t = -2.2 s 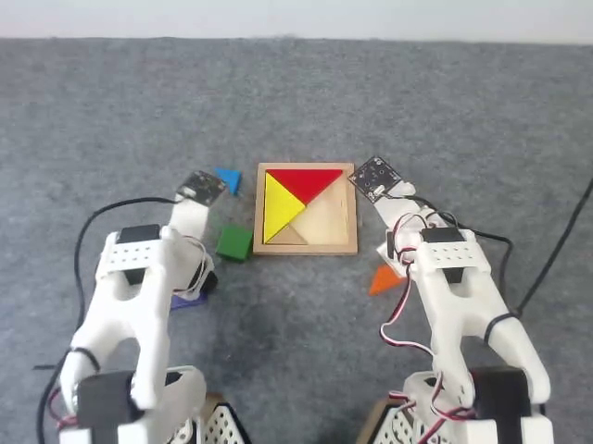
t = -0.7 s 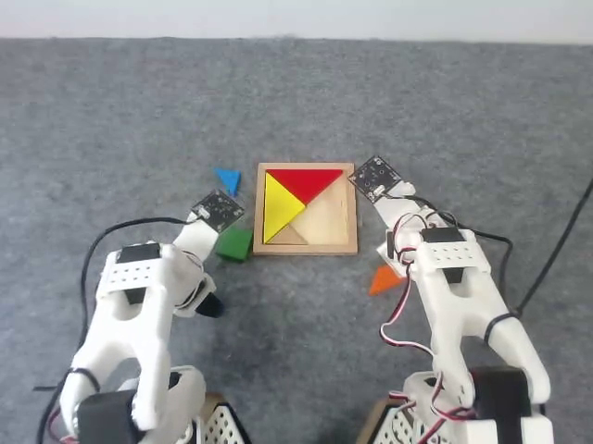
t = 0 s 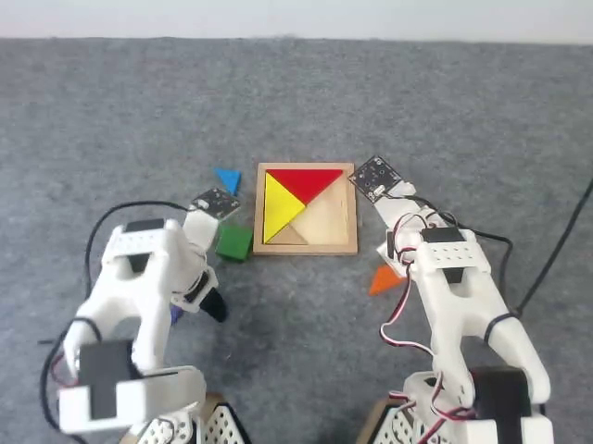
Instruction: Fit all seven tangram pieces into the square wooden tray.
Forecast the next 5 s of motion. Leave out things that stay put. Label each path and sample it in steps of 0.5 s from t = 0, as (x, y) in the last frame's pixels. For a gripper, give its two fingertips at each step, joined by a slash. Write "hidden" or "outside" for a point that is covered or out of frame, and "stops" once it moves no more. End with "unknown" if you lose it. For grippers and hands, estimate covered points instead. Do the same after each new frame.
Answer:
purple triangle: (179, 300) (177, 298) (175, 292) (173, 285) hidden hidden (305, 204) (315, 218) (319, 223) (328, 228) (333, 230)
left gripper: (170, 289)/(223, 320) (168, 284)/(204, 302) (167, 280)/(191, 293) (165, 274)/(185, 287) (189, 252)/(210, 263) (234, 223)/(257, 233) (285, 202)/(307, 213) (304, 210)/(327, 222) (307, 210)/(354, 225) (294, 202)/(343, 217) (222, 207)/(264, 214)

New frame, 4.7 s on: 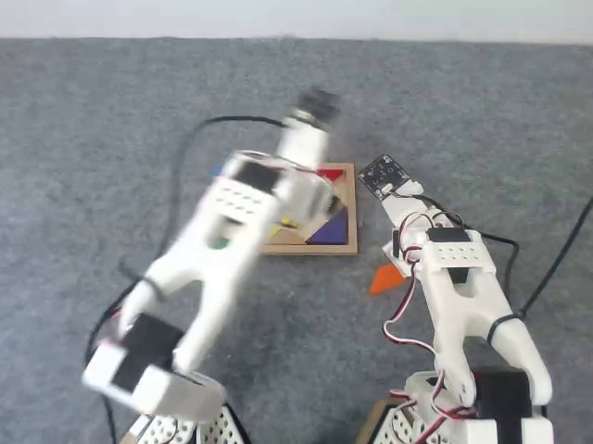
left gripper: (287, 199)/(334, 214) (178, 213)/(217, 214) (161, 236)/(187, 240) (160, 242)/(183, 246) (155, 243)/(177, 247) (150, 245)/(171, 248) stops
right gripper: (404, 261)/(415, 253) (408, 253)/(419, 246) (331, 219)/(342, 211) (319, 230)/(330, 222) (348, 247)/(361, 236) (378, 264)/(392, 251) (393, 284)/(401, 258) (393, 291)/(397, 259) (390, 288)/(392, 262) (387, 287)/(388, 265) (387, 283)/(392, 262)

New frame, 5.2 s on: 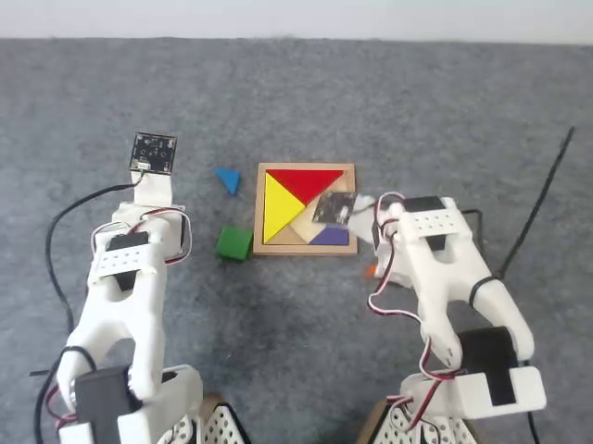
orange parallelogram: (388, 270) (387, 238) (354, 212) (338, 203) (334, 202) (331, 202) (328, 202) hidden hidden (331, 189) hidden
right gripper: (388, 281)/(396, 260) (378, 244)/(396, 230) (344, 214)/(365, 207) (328, 203)/(350, 200) (323, 203)/(346, 199) (320, 203)/(343, 199) (317, 203)/(341, 199) (312, 209)/(332, 198) (318, 212)/(332, 194) (326, 218)/(338, 187) (331, 221)/(343, 185)

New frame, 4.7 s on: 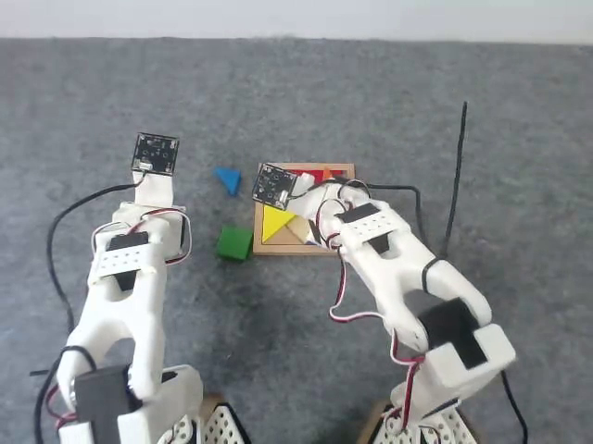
purple triangle: (333, 230) (333, 230) (333, 230) (333, 230) (334, 231) (335, 231) (351, 232) stops
orange parallelogram: (331, 189) hidden hidden (335, 165) (334, 183) (333, 215) (337, 215) (337, 217) hidden (340, 216) (344, 212)
square wooden tray: (306, 209) (306, 209) (306, 209) (306, 209) (307, 209) (309, 209) (323, 209) stops
red triangle: (305, 183) (305, 183) (305, 183) (305, 183) (306, 183) (308, 183) (325, 183) stops
yellow triangle: (280, 207) (280, 207) (280, 207) (280, 207) (281, 207) (283, 206) (299, 206) stops
small tan triangle: (287, 237) (287, 237) (287, 237) (287, 237) (288, 237) (288, 237) (304, 236) stops
right gripper: (328, 222)/(339, 184) (333, 220)/(345, 185) (339, 219)/(351, 187) (337, 199)/(353, 176) (331, 197)/(352, 186) (323, 211)/(351, 213) (325, 197)/(352, 192) (322, 219)/(347, 203) (327, 219)/(350, 201) (338, 207)/(358, 191) (346, 203)/(362, 189)

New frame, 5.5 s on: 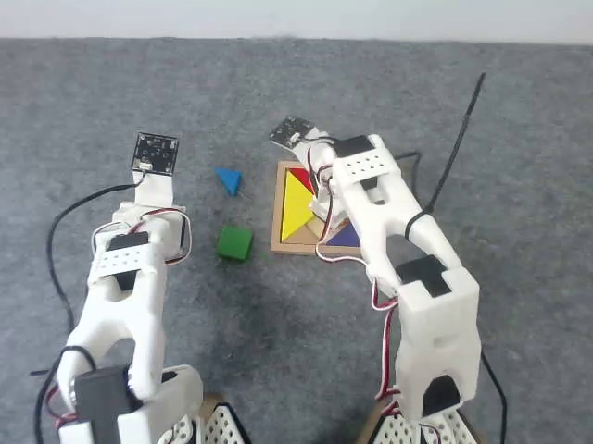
orange parallelogram: (347, 209) hidden hidden (357, 197) stops
left gripper: (148, 245)/(169, 248) (147, 243)/(168, 246) (146, 240)/(167, 242) (146, 238)/(169, 240) (163, 241)/(188, 246) (194, 238)/(229, 246) (207, 239)/(245, 249) (213, 242)/(251, 254) (217, 243)/(254, 256) (219, 238)/(251, 249) (219, 238)/(255, 251)
right gripper: (335, 218)/(351, 203) (346, 205)/(361, 190) (361, 190)/(375, 176) (377, 179)/(390, 167) (397, 199)/(410, 191) (385, 231)/(398, 222) (381, 235)/(393, 227) stops

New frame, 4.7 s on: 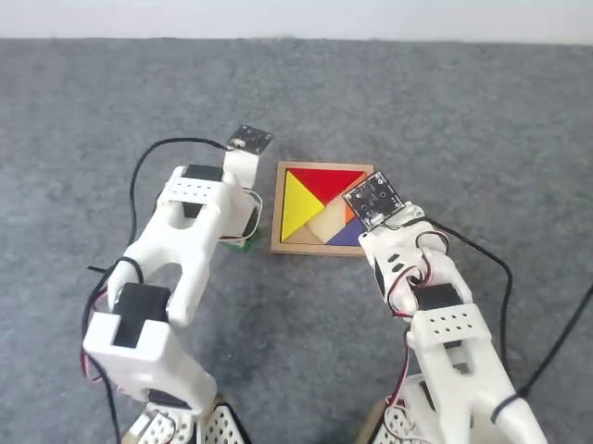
left gripper: (221, 234)/(248, 243) (218, 240)/(260, 256) (222, 236)/(264, 257) (225, 230)/(262, 243) (230, 231)/(257, 244) (246, 242)/(274, 258) (251, 236)/(278, 251) (266, 230)/(292, 244) (302, 231)/(328, 247) (315, 234)/(341, 250) (309, 235)/(335, 252)
right gripper: (380, 236)/(393, 228) (380, 236)/(393, 228) (380, 236)/(393, 228) (380, 236)/(393, 228) (380, 236)/(393, 228) (380, 236)/(393, 228) (381, 235)/(394, 226) (388, 227)/(402, 220) (405, 210)/(418, 206) (411, 203)/(425, 201) (411, 203)/(425, 201)

